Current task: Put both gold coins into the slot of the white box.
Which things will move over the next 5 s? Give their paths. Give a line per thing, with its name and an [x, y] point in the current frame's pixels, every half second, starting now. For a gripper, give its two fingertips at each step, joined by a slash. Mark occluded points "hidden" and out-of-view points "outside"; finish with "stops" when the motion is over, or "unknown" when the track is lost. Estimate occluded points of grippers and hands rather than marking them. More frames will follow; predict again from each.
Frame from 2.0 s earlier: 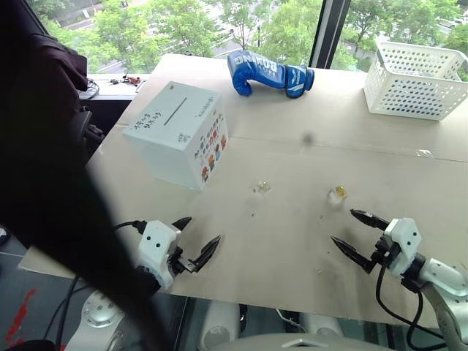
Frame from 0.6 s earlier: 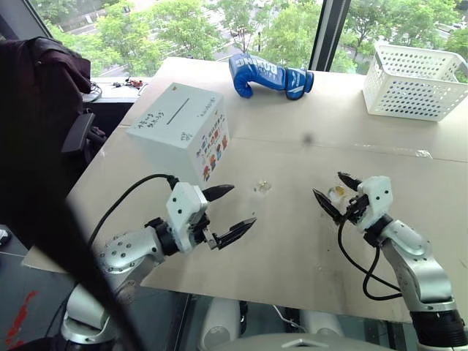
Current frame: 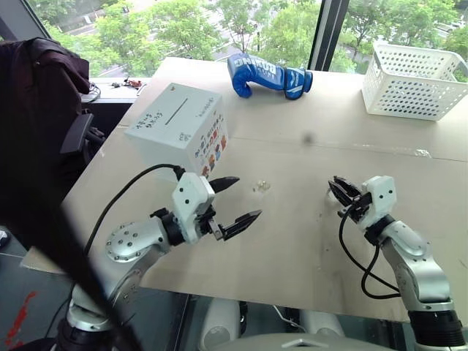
gold coin: hidden [340, 191] [340, 191] [325, 156] [309, 121] [304, 101] [300, 93] [295, 93] [282, 90] [234, 73] [187, 56]
left gripper: [240, 178]/[262, 211] [244, 178]/[265, 211] [244, 178]/[265, 211] [255, 136]/[264, 154] [266, 94]/[263, 97] [277, 77]/[274, 82] [282, 76]/[280, 80] [287, 83]/[285, 87] [280, 83]/[279, 86] [232, 66]/[233, 68] [183, 48]/[187, 50]
right gripper: [328, 181]/[334, 176] [328, 189]/[347, 179] [332, 188]/[338, 184] [321, 151]/[325, 147] [309, 114]/[312, 110] [305, 94]/[306, 90] [301, 86]/[302, 82] [297, 86]/[297, 81] [292, 90]/[294, 84] [289, 106]/[295, 90] [285, 123]/[297, 97]

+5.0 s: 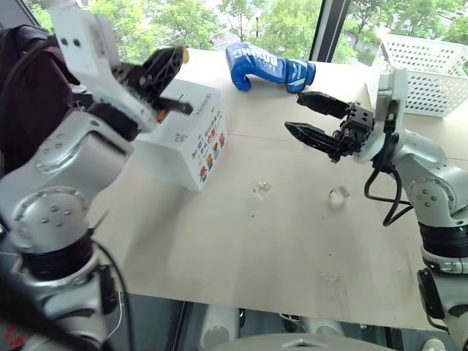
gold coin: [184, 55] [164, 98] hidden hidden hidden hidden hidden hidden hidden hidden hidden
left gripper: [180, 47]/[184, 49] [162, 93]/[167, 95] [169, 107]/[175, 110] [154, 84]/[186, 91] [185, 99]/[217, 110] [226, 139]/[251, 154] [259, 167]/[274, 184] [265, 172]/[274, 184] [265, 168]/[268, 172] [251, 137]/[254, 140] [199, 52]/[204, 54]
right gripper: [284, 124]/[297, 97] [272, 130]/[281, 99] [270, 132]/[280, 100] [270, 134]/[280, 103] [286, 162]/[296, 133] [301, 190]/[312, 162] [313, 210]/[324, 182] [314, 206]/[325, 178] [313, 203]/[324, 175] [308, 199]/[319, 171] [287, 170]/[299, 141]

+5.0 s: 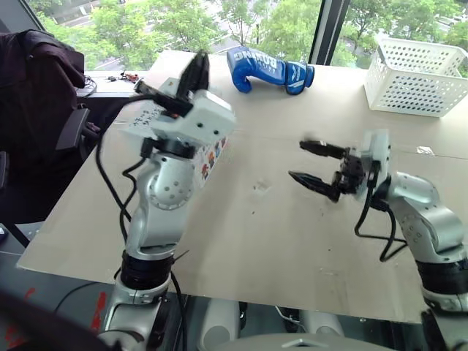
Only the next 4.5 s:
left gripper: [201, 50]/[205, 52] [172, 75]/[176, 77] [168, 88]/[173, 90] [172, 98]/[176, 99] [173, 102]/[179, 104] [163, 101]/[180, 101] [153, 102]/[185, 102] [154, 103]/[195, 113] [163, 108]/[204, 123] [178, 97]/[213, 113]
right gripper: [288, 172]/[300, 143] [278, 142]/[291, 113] [272, 139]/[285, 108] [272, 143]/[284, 111] stops

